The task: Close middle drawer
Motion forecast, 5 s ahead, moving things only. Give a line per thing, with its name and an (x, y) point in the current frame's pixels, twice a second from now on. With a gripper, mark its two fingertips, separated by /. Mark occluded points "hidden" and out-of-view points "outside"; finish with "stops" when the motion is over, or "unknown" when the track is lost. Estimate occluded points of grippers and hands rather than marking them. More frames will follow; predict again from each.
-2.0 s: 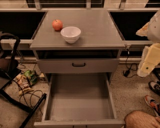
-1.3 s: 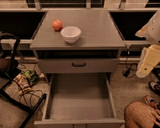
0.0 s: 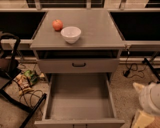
gray drawer with black handle: (80, 101) (80, 101) (80, 101) (80, 101) (80, 101) (80, 101) (80, 101) (80, 101) (80, 100) (80, 98) (80, 96)
robot gripper: (134, 83)/(132, 127) (132, 100)/(132, 127) (129, 102)/(130, 127) (124, 108)/(125, 127) outside outside outside outside outside (92, 124)/(92, 127) (89, 119)/(89, 122)

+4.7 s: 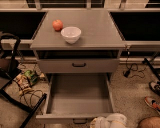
gray drawer with black handle: (80, 98) (80, 95) (80, 92) (80, 88) (80, 85) (79, 83) (79, 82) (79, 81) stops
robot gripper: (91, 123)/(90, 127) (88, 117)/(88, 120) (87, 109)/(87, 113) (87, 101)/(86, 104) (86, 93)/(86, 96) (85, 90)/(85, 95) (85, 90)/(84, 95) (86, 89)/(84, 95) (86, 89)/(84, 95) (86, 89)/(84, 96) (86, 87)/(84, 99)

